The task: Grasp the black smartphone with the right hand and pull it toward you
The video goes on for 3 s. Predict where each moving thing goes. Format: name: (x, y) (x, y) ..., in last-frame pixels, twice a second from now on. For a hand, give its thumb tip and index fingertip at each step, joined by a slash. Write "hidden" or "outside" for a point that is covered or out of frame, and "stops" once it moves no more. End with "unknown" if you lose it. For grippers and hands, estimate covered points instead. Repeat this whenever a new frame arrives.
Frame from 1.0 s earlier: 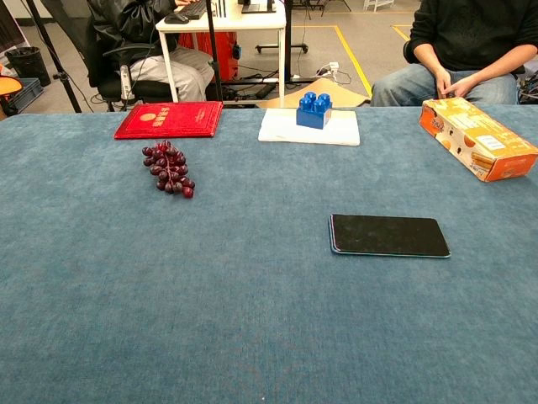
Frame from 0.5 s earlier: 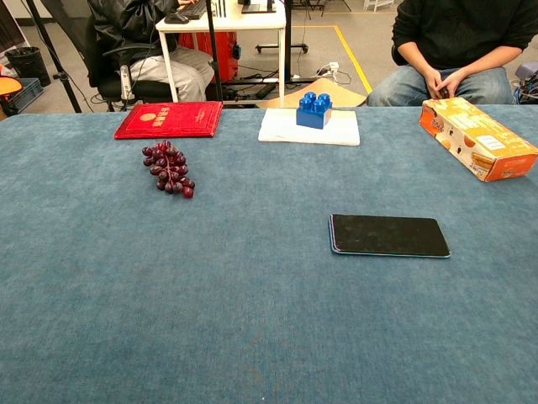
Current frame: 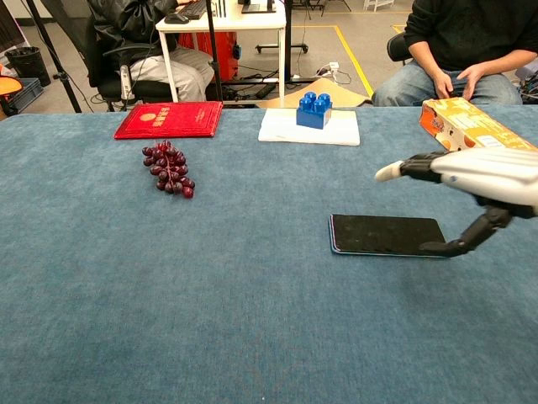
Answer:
black smartphone with light blue back: (388, 236) (388, 236) (388, 236) (385, 231) (382, 231) (389, 273) (403, 286)
robot hand: (421, 247)/(377, 178) (389, 256)/(353, 199) (389, 261)/(354, 208) (383, 255)/(351, 210) (381, 250)/(351, 217) (391, 234)/(361, 241) (413, 212)/(385, 225)
human hand on the left: (451, 90)/(446, 99) (449, 93)/(444, 100) (448, 93)/(443, 100) (446, 92)/(442, 100) (446, 85)/(446, 95) (455, 34)/(476, 44) (469, 18)/(487, 22)
human hand on the right: (458, 78)/(464, 98) (508, 82)/(513, 91) (506, 83)/(511, 92) (499, 87)/(515, 97) (466, 98)/(470, 105) stops

